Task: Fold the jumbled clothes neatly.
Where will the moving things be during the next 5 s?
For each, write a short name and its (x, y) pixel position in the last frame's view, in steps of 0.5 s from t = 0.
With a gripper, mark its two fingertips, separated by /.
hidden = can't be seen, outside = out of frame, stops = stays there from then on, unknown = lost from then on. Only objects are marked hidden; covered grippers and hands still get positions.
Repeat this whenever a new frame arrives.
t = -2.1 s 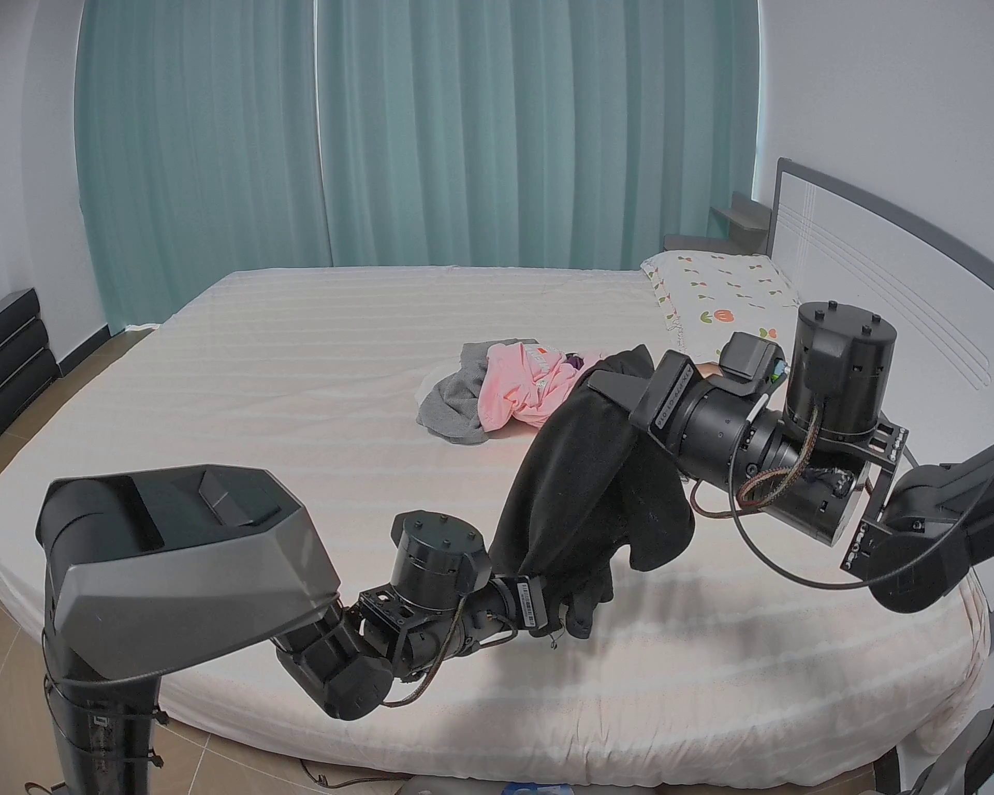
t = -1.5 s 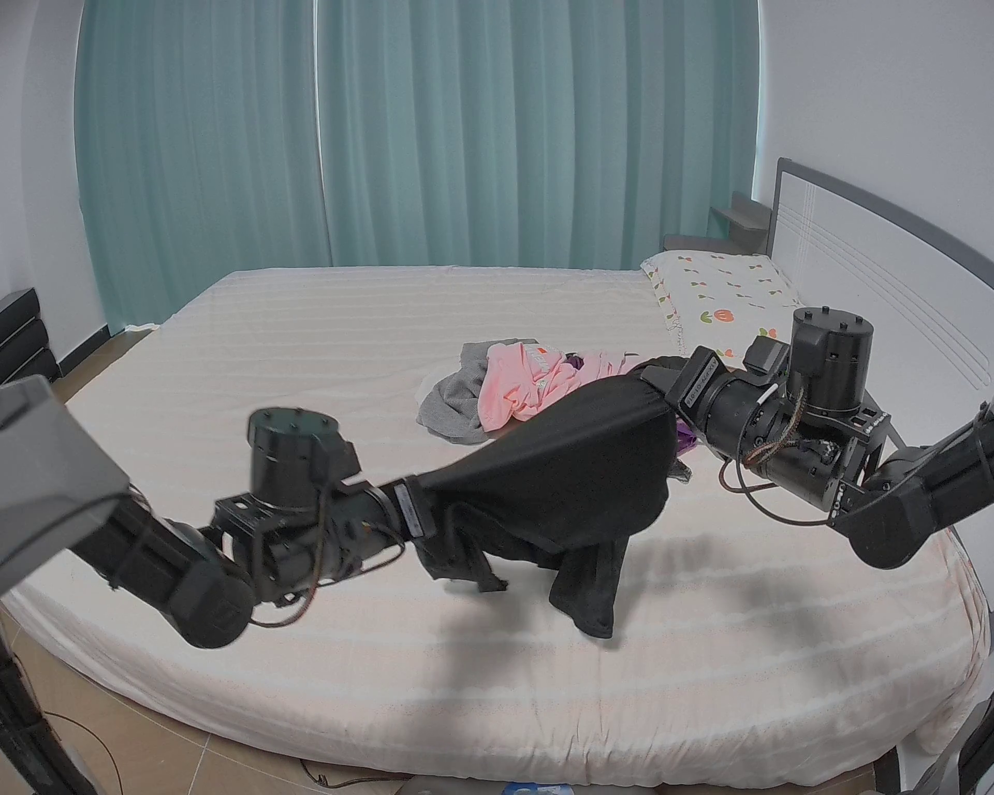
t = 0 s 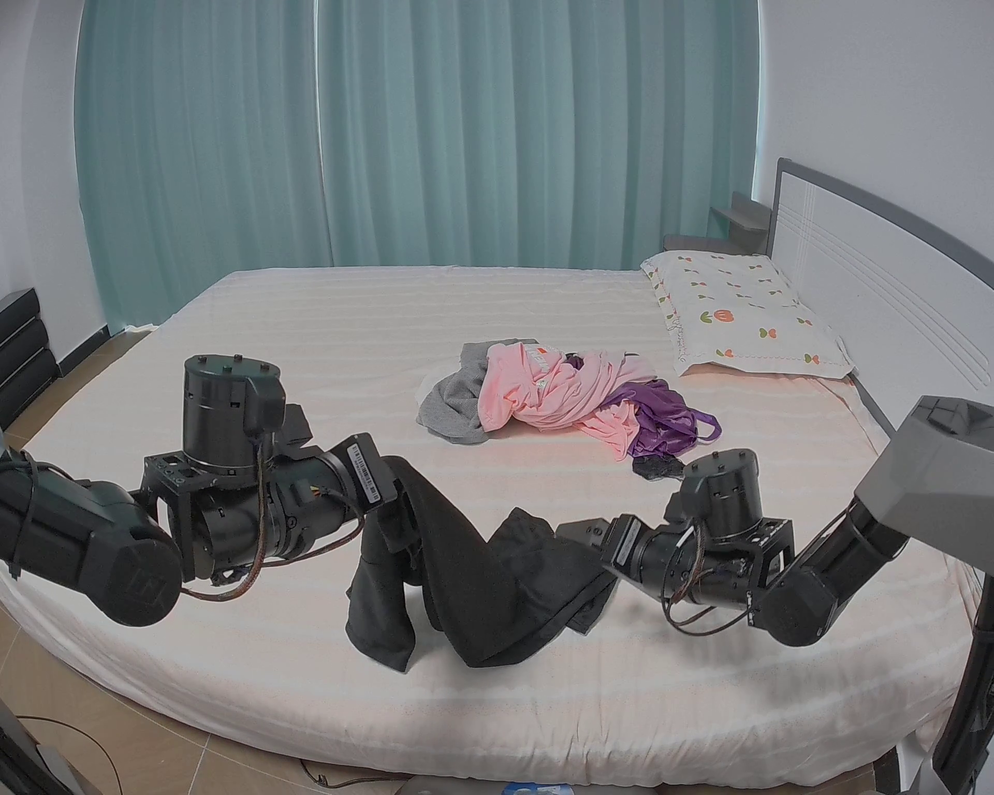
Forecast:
black long-sleeved shirt: (471, 576) (472, 543) (472, 545) (472, 556) (472, 559) (471, 549) (475, 541) (476, 543) (474, 546) (496, 517) (525, 480)
robot's left gripper: (393, 469)/(397, 467) (407, 404)/(412, 400) (418, 413)/(422, 409) (405, 429)/(410, 426) (395, 440)/(400, 437) (411, 416)/(416, 413) (430, 417)/(435, 414) (434, 427)/(439, 424) (422, 441)/(427, 438) (391, 452)/(396, 449) (381, 418)/(386, 416)
robot's right gripper: (562, 531)/(617, 568) (539, 620)/(601, 641) (517, 604)/(567, 621) (565, 598)/(568, 599) (622, 534)/(625, 536) (499, 610)/(565, 628) (469, 626)/(540, 633) (480, 612)/(540, 617) (540, 586)/(545, 587) (618, 446)/(622, 448) (647, 358)/(650, 361)

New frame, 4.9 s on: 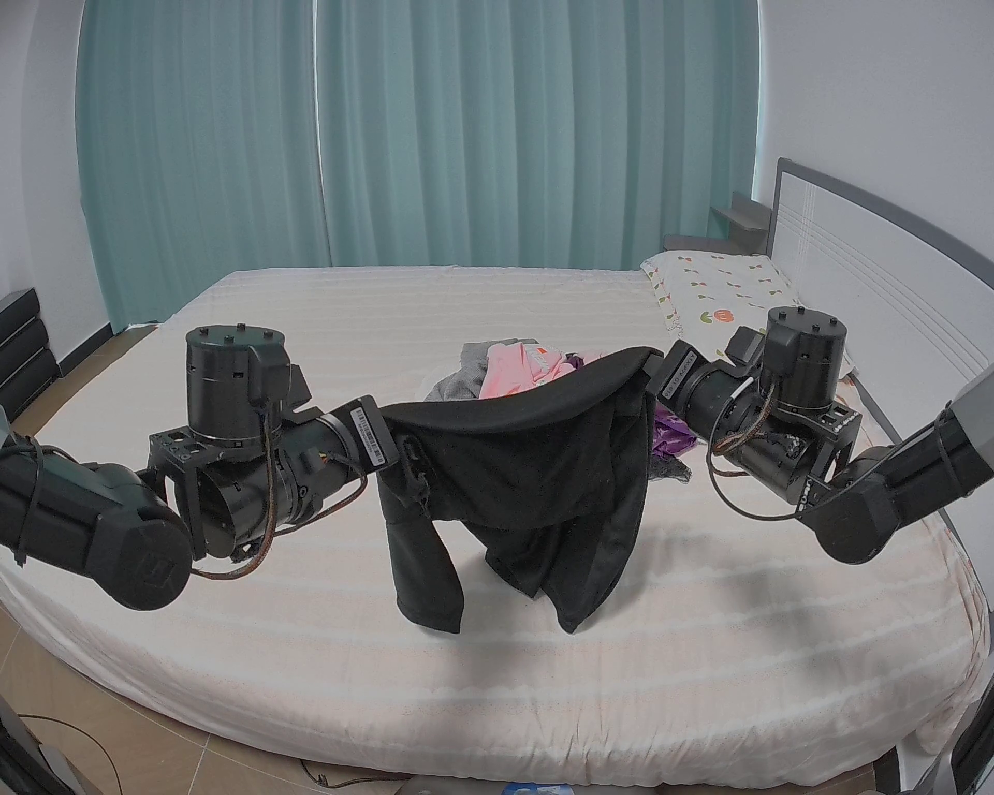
black long-sleeved shirt: (525, 480) (525, 483) (519, 484) (523, 479) (532, 476) (542, 475) (543, 472) (545, 477) (544, 487) stops
robot's left gripper: (381, 423)/(386, 421) (382, 427)/(387, 425) (379, 431)/(385, 429) (374, 423)/(379, 420) (372, 417)/(377, 414) (371, 417)/(376, 415) (369, 423)/(374, 421) (366, 437)/(371, 434) (366, 460)/(371, 458) (348, 470)/(353, 468) (341, 456)/(346, 453)
robot's right gripper: (644, 361)/(647, 364) (650, 368)/(653, 371) (649, 376)/(653, 379) (649, 374)/(653, 377) (650, 368)/(654, 371) (651, 366)/(655, 369) (652, 363)/(656, 366) (653, 370)/(656, 373) (668, 383)/(672, 386) (699, 353)/(702, 356) (677, 325)/(681, 329)

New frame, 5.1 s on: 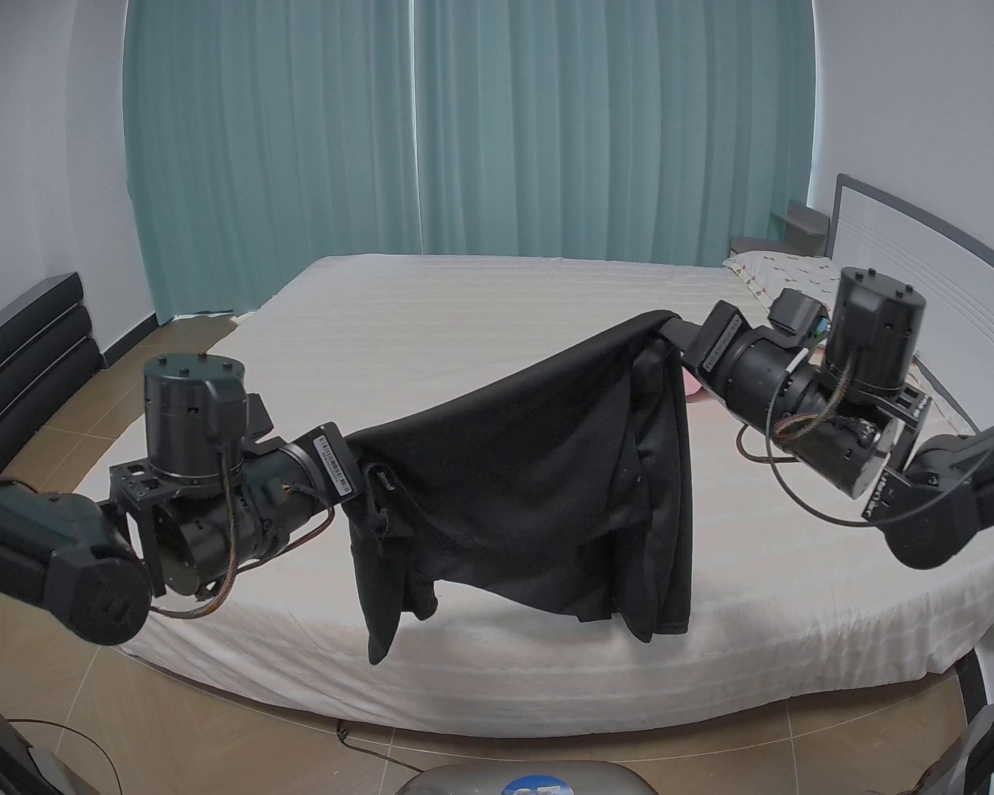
black long-sleeved shirt: (540, 491) (535, 512) (532, 551) (529, 563) (529, 566) (528, 569) (531, 569) (537, 567) (543, 566) stops
robot's left gripper: (347, 451)/(352, 448) (363, 455)/(367, 453) (379, 485)/(384, 483) (390, 498)/(401, 490) (350, 509)/(394, 460) (329, 541)/(375, 489) (343, 574)/(395, 521) (343, 580)/(393, 527) (344, 585)/(395, 533) (354, 569)/(404, 517) (387, 565)/(439, 518)
robot's right gripper: (663, 325)/(667, 329) (614, 354)/(618, 357) (595, 399)/(599, 402) (577, 429)/(587, 434) (587, 424)/(636, 454) (569, 487)/(626, 511) (547, 549)/(611, 553) (605, 542)/(609, 542) (677, 475)/(680, 476) (686, 453)/(709, 465) (666, 443)/(712, 474)

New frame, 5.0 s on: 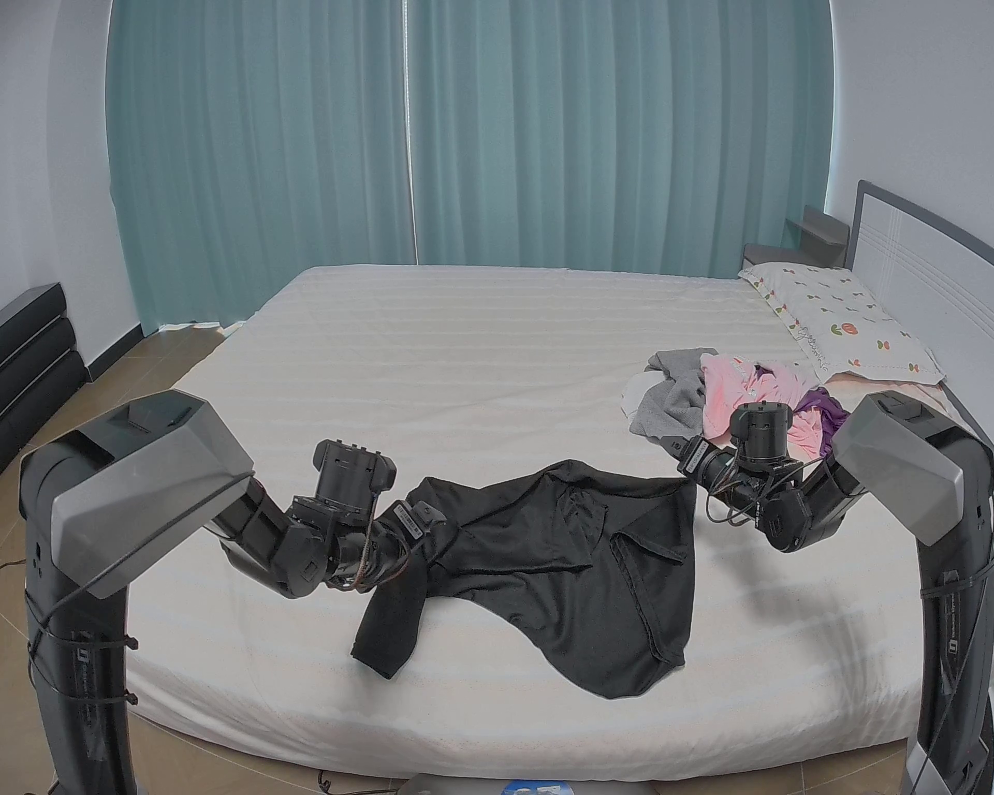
black long-sleeved shirt: (547, 568) (547, 568) (547, 568) (547, 568) (547, 568) (537, 565) (512, 559) (512, 559) (519, 558) stops
robot's left gripper: (387, 565)/(439, 518) (398, 554)/(411, 547) (366, 536)/(369, 534) (353, 550)/(401, 520) (376, 581)/(433, 558) (361, 540)/(365, 539) (309, 528)/(312, 526) (308, 553)/(311, 551) (311, 562)/(314, 560) stops
robot's right gripper: (666, 443)/(712, 474) (665, 443)/(712, 475) (657, 459)/(705, 489) (648, 470)/(697, 499) (640, 478)/(690, 506) (633, 492)/(684, 519) (603, 529)/(659, 547) (645, 531)/(648, 531) (702, 463)/(704, 464) (693, 458)/(732, 483) (680, 516)/(730, 544)

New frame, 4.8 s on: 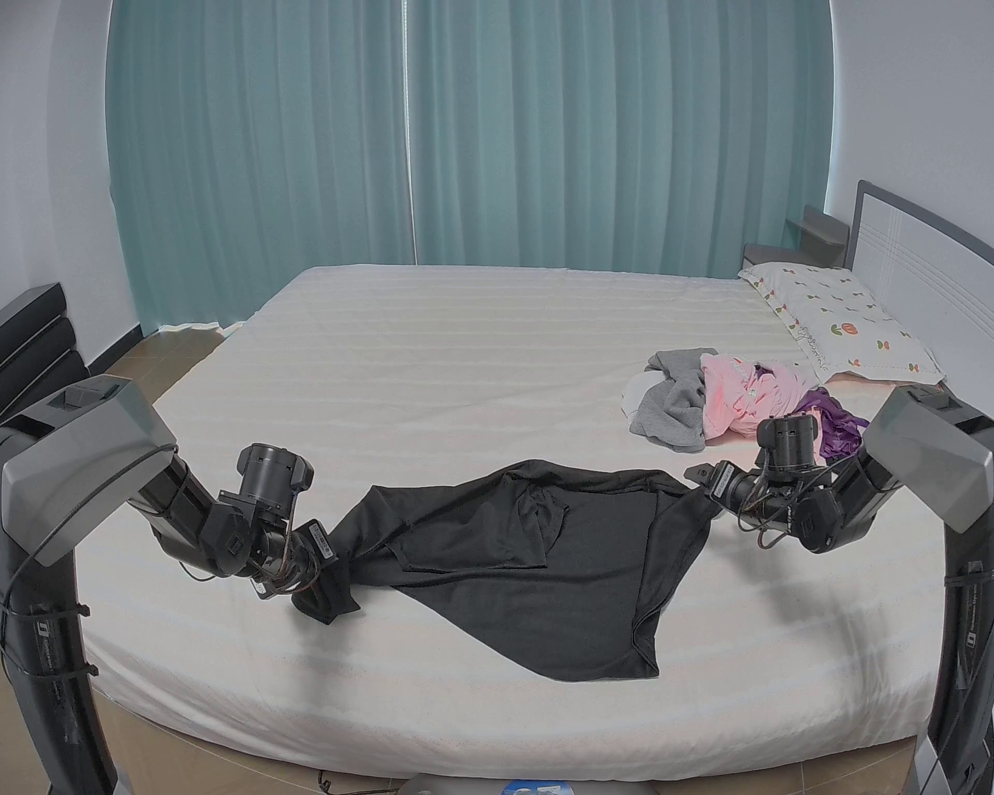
black long-sleeved shirt: (525, 557) (525, 559) (525, 561) (533, 568) (544, 576) stops
robot's left gripper: (309, 565)/(313, 563) (304, 567)/(307, 565) (301, 568)/(304, 566) (292, 595)/(295, 593) (295, 609)/(304, 605) (287, 597)/(356, 563) (360, 578)/(428, 545) (391, 599)/(457, 567) (323, 582)/(382, 546) (259, 571)/(311, 529) (306, 543)/(364, 497)
robot's right gripper: (689, 476)/(735, 505) (638, 563)/(694, 587) (644, 609)/(656, 613) (721, 597)/(724, 597) (748, 597)/(751, 598) (716, 558)/(769, 582) (708, 553)/(761, 578) (703, 559)/(756, 583) (702, 561)/(756, 585) (702, 564)/(755, 588) (699, 569)/(754, 593)

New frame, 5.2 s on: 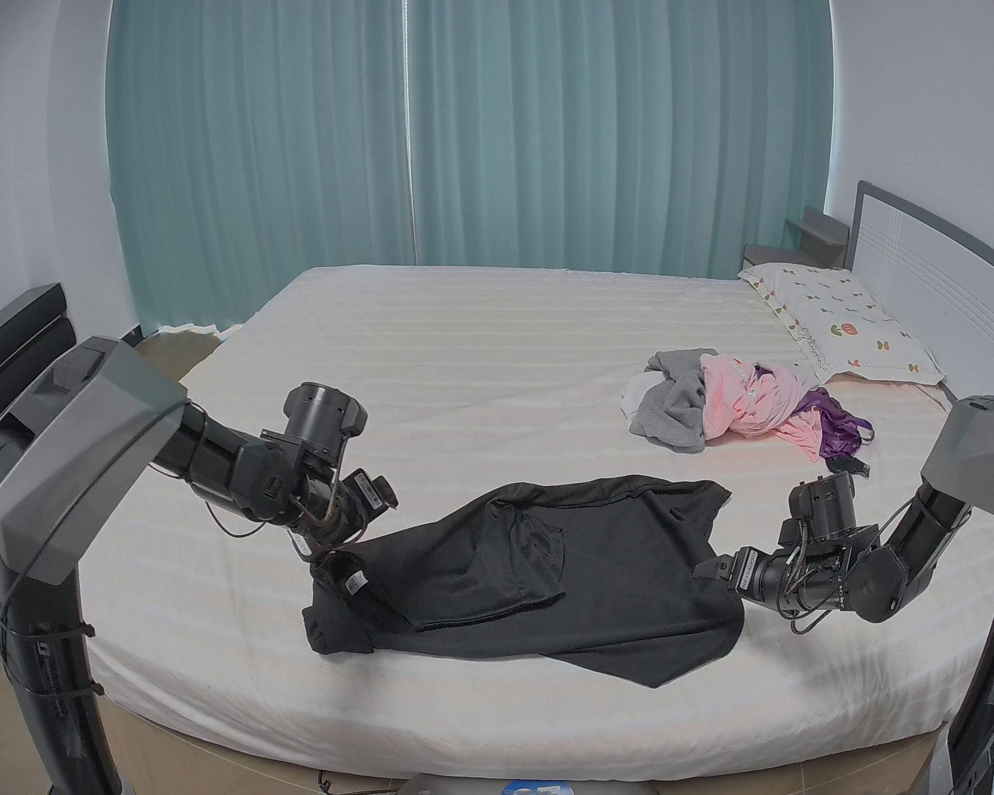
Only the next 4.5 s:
robot's left gripper: (332, 547)/(392, 504) (367, 576)/(431, 542) (378, 603)/(442, 575) (402, 582)/(406, 580) (383, 493)/(387, 491) (332, 437)/(334, 434) (308, 482)/(333, 445) (329, 504)/(372, 451) (376, 551)/(434, 509) (388, 580)/(449, 547)

